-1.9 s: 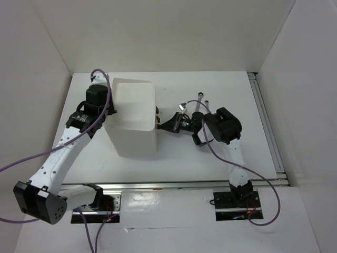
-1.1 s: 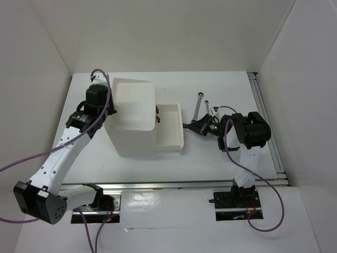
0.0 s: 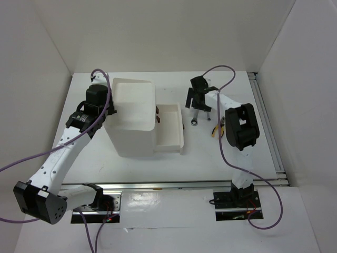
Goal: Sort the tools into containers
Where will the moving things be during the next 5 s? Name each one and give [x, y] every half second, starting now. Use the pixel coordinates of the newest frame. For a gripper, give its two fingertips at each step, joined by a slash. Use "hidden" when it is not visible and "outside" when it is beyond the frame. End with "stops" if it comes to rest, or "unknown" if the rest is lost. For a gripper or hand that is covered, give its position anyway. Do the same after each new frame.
large silver wrench: [197, 109] [197, 109] [199, 110] [200, 113] [198, 114] [193, 103] [169, 105] [169, 115] [169, 125] [168, 128] [168, 128]
robot's right gripper: [191, 107]/[205, 110] [194, 107]/[205, 109] [199, 108]/[202, 109] [198, 113]/[201, 114] [198, 112]/[201, 113] [193, 99]/[195, 100] [168, 103]/[170, 103] [166, 116]/[168, 116] [163, 120]/[174, 117] [197, 98]/[210, 100] [202, 110]/[212, 111]

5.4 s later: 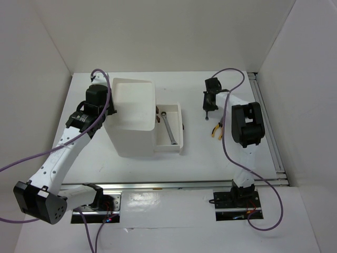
white drawer with brown handle: [168, 128] [168, 128] [168, 128] [166, 128] [152, 129] [145, 129] stops
small silver wrench: [207, 110] [187, 107] [170, 124] [171, 124] hidden hidden hidden hidden hidden hidden hidden
robot's left gripper: [108, 104]/[113, 104] [108, 104]/[113, 104] [108, 104]/[113, 104] [108, 104]/[113, 104] [108, 104]/[113, 104] [108, 104]/[113, 104] [108, 104]/[113, 104] [108, 104]/[113, 104] [108, 104]/[113, 104] [108, 104]/[114, 104] [106, 108]/[122, 106]
robot's right gripper: [207, 110]/[208, 110] [187, 107]/[187, 107] [166, 108]/[177, 108] [188, 115]/[188, 115] [161, 123]/[161, 123] [169, 125]/[170, 125] [164, 132]/[164, 132] [167, 125]/[176, 127] [208, 120]/[218, 125] [213, 128]/[215, 129] [213, 127]/[214, 127]

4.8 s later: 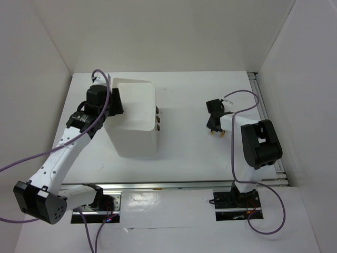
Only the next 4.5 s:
yellow-handled pliers: [219, 125] [218, 123] [209, 109] [181, 91] [130, 97] [126, 102] [130, 106] stops
robot's left gripper: [107, 106]/[122, 104] [99, 107]/[119, 104] [84, 98]/[106, 92] [63, 112]/[85, 103] [70, 117]/[91, 109] [69, 119]/[91, 112] [67, 119]/[89, 112] [77, 122]/[99, 117] [79, 122]/[101, 117] [71, 116]/[94, 110]
robot's right gripper: [214, 127]/[214, 128] [212, 126]/[214, 127] [209, 125]/[210, 125] [177, 91]/[178, 91] [128, 106]/[130, 106] [124, 108]/[131, 106] [136, 97]/[156, 93] [214, 100]/[236, 105] [213, 105]/[236, 110] [223, 108]/[248, 112]

